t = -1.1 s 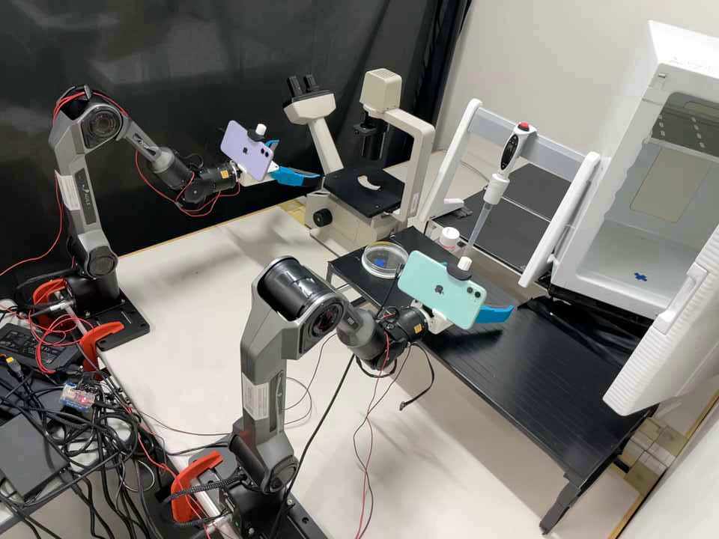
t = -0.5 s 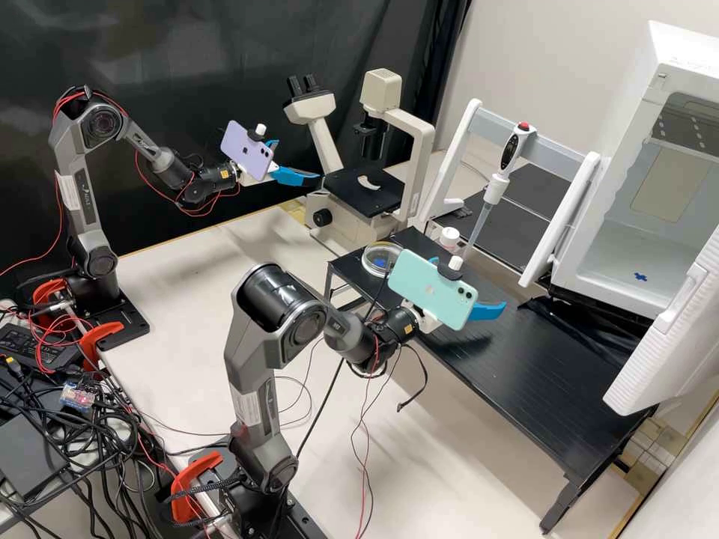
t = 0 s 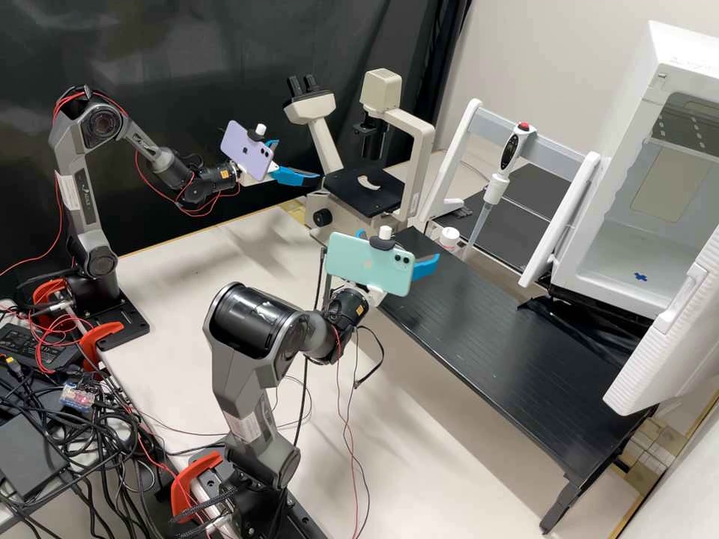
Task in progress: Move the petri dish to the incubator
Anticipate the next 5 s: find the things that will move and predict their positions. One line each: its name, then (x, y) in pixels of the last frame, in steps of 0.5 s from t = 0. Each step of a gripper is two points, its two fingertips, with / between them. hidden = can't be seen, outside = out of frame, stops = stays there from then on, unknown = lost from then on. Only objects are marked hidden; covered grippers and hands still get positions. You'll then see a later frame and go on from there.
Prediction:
clear petri dish: hidden (384, 259) hidden hidden hidden hidden hidden (447, 274) (533, 297) (611, 305) hidden
robot's right gripper: (442, 261)/(373, 234) (418, 260)/(350, 241) (411, 263)/(374, 250) (410, 261)/(373, 248) (407, 260)/(370, 248) (407, 260)/(370, 248) (411, 259)/(374, 247) (470, 285)/(433, 263) (558, 315)/(522, 285) (638, 326)/(603, 292) (673, 312)/(638, 279)

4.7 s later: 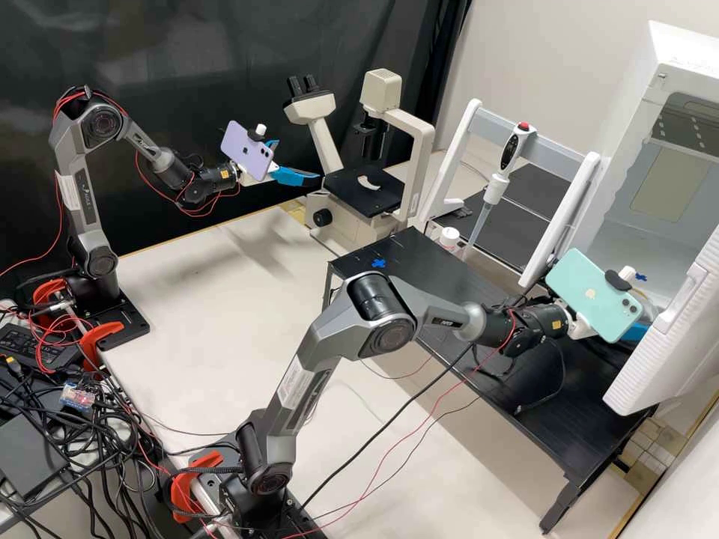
clear petri dish: (628, 304) hidden hidden (647, 272) stops
robot's right gripper: (659, 324)/(624, 289) (674, 301)/(638, 271) (671, 290)/(634, 262) (682, 306)/(618, 257) (673, 307)/(609, 258) (682, 337)/(619, 276) (632, 328)/(566, 264) (530, 315)/(463, 256) (488, 328)/(423, 270) (487, 331)/(424, 274) (489, 335)/(426, 279)

